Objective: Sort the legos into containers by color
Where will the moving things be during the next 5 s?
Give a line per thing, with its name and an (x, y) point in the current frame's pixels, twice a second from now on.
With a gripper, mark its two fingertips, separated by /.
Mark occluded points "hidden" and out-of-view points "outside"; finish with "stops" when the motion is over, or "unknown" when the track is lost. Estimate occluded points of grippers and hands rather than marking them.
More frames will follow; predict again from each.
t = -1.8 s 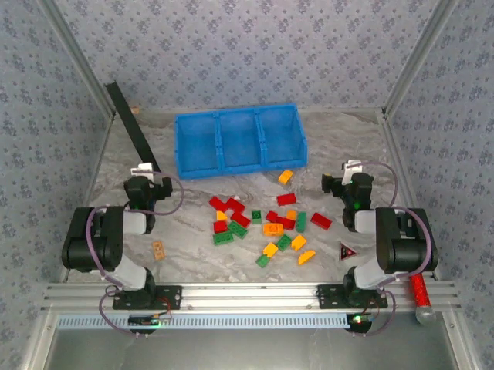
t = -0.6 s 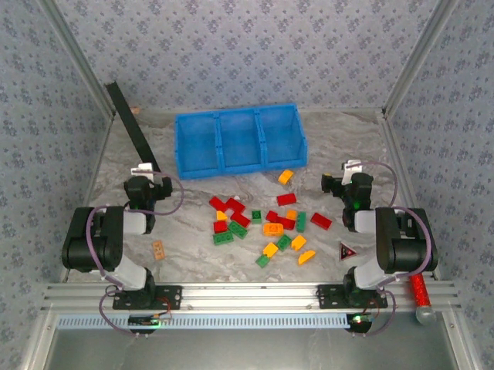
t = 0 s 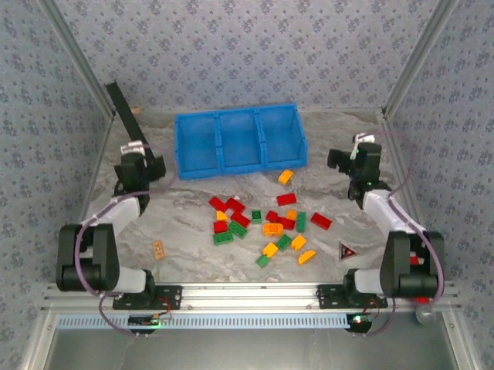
long red brick: (321, 221) (321, 221) (321, 221) (321, 221) (321, 221) hidden hidden hidden hidden hidden (279, 153)
robot's left gripper: (128, 165)/(155, 159) (142, 130)/(173, 128) (157, 131)/(187, 132) (161, 131)/(191, 134) (163, 131)/(193, 135) (176, 139)/(205, 146) (185, 184)/(213, 188) (198, 207)/(224, 208) (205, 216)/(229, 217) (209, 216)/(229, 217) (214, 217)/(227, 217)
robot's right gripper: (336, 152)/(364, 157) (328, 185)/(348, 200) (317, 213)/(338, 229) (312, 215)/(333, 229) (317, 220)/(331, 228) (307, 189)/(323, 192) (286, 146)/(301, 144) (273, 143)/(287, 139) stops

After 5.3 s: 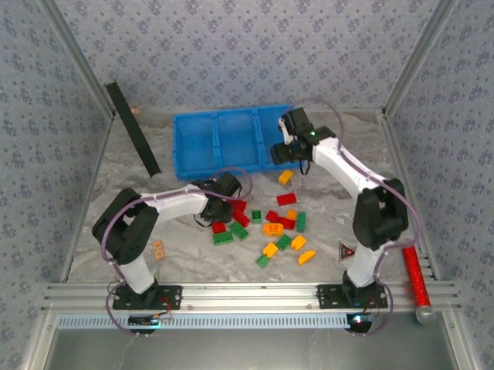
long green brick: (301, 222) (301, 222) (302, 222) (302, 221) (303, 221) (309, 214) hidden hidden hidden hidden (192, 162)
robot's left gripper: (216, 216)/(224, 217) (224, 195)/(232, 196) (228, 149)/(237, 150) (235, 148)/(243, 149) (236, 157)/(243, 158) (236, 149)/(249, 151) (220, 120)/(238, 123) (168, 178)/(190, 178) (172, 220)/(193, 217) (192, 229)/(213, 226) (201, 232)/(221, 229)
robot's right gripper: (278, 157)/(296, 152) (296, 207)/(315, 207) (292, 211)/(309, 211) (294, 218)/(309, 219) (297, 221)/(306, 222) (304, 214)/(311, 214) (285, 171)/(292, 170) (217, 140)/(223, 137) (199, 151)/(204, 147) (193, 155)/(200, 150) (194, 162)/(200, 155)

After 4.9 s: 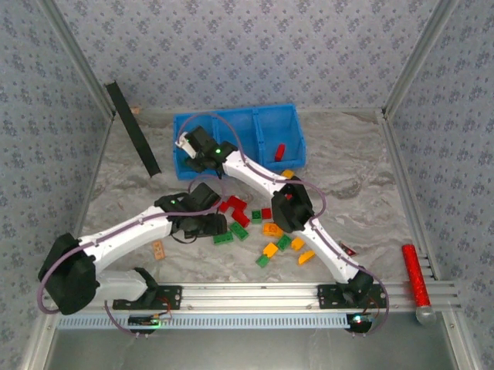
robot's left gripper: (201, 231)/(221, 228) (204, 230)/(224, 227) (207, 231)/(224, 228) (209, 228)/(220, 227) (226, 185)/(237, 184) (258, 144)/(269, 145) (283, 141)/(293, 143) (280, 153)/(290, 154) (277, 155)/(293, 156) (279, 147)/(296, 149) (280, 127)/(298, 129)
robot's right gripper: (193, 161)/(200, 154) (193, 156)/(201, 147) (219, 159)/(229, 149) (282, 208)/(298, 202) (284, 241)/(303, 243) (300, 252)/(317, 261) (302, 255)/(319, 266) (301, 257)/(317, 268) (302, 257)/(317, 268) (302, 250)/(316, 261) (302, 254)/(314, 261)

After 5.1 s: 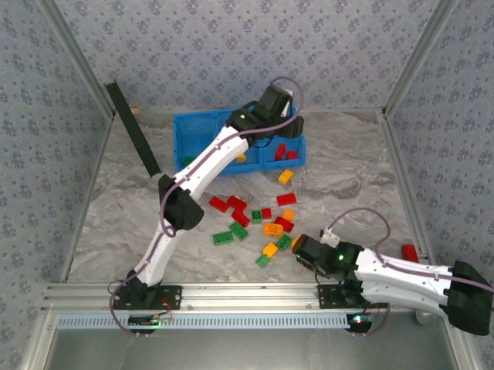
long curved orange brick: hidden (310, 261) hidden hidden hidden hidden hidden hidden hidden (234, 147) (234, 147)
robot's left gripper: (279, 123)/(297, 126) (220, 146)/(241, 152) (198, 206)/(217, 213) (226, 241)/(244, 254) (248, 253)/(265, 269) (255, 254)/(272, 271) (255, 258)/(268, 271) (258, 260)/(264, 265) (226, 213)/(232, 215) (188, 169)/(195, 168) (194, 149)/(200, 148)
robot's right gripper: (304, 255)/(314, 261) (309, 254)/(315, 256) (276, 175)/(284, 174) (237, 144)/(243, 141) (236, 144)/(241, 141) (236, 149)/(244, 144) (233, 150)/(243, 145) (233, 137)/(247, 129) (280, 168)/(299, 165) (297, 214)/(317, 218) (294, 228)/(314, 237)

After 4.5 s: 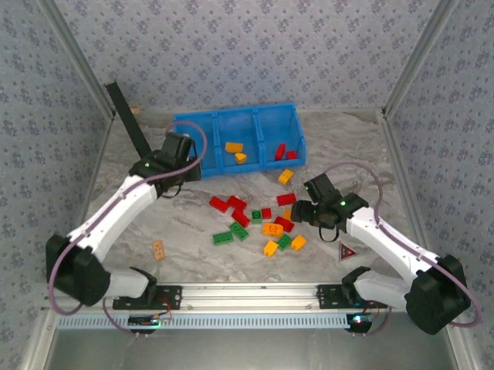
small orange brick: (298, 243) (298, 243) (298, 243) (298, 243) (299, 244) (299, 244) (299, 214) hidden hidden hidden (247, 153)
robot's left gripper: (188, 169)/(194, 168) (194, 149)/(200, 148) (196, 158)/(202, 157) (191, 160)/(204, 159) (190, 156)/(204, 155) (185, 132)/(201, 130) (172, 163)/(190, 161) (184, 210)/(201, 206) (202, 222)/(219, 218) (203, 241)/(219, 231) (207, 248)/(220, 233)
robot's right gripper: (297, 214)/(317, 218) (294, 229)/(314, 237) (297, 236)/(315, 249) (295, 235)/(311, 247) (294, 238)/(304, 245) (298, 237)/(305, 242) (285, 179)/(293, 180) (243, 141)/(250, 138) (231, 149)/(238, 145) (231, 156)/(238, 150) (231, 155)/(241, 147)

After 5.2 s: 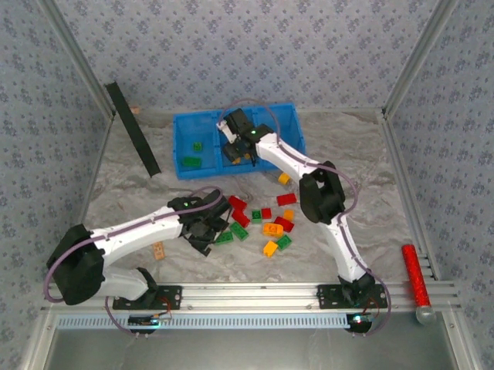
long green brick: (223, 238) (223, 238) (223, 238) (222, 243) (222, 246) (218, 211) (201, 177) (194, 153) (197, 151) stops
robot's left gripper: (210, 248)/(222, 231) (216, 246)/(225, 229) (216, 249)/(224, 231) (215, 251)/(222, 238) (216, 248)/(220, 241) (212, 212)/(217, 206) (189, 164)/(196, 159) (187, 147)/(194, 144) (191, 145)/(198, 144) (191, 150)/(198, 149) (188, 148)/(200, 145)
robot's right gripper: (231, 151)/(242, 143) (244, 141)/(260, 131) (271, 151)/(288, 144) (280, 166)/(297, 159) (292, 180)/(310, 179) (289, 181)/(306, 185) (281, 187)/(298, 191) (274, 191)/(296, 193) (275, 197)/(297, 196) (279, 198)/(295, 197) (283, 194)/(298, 191)

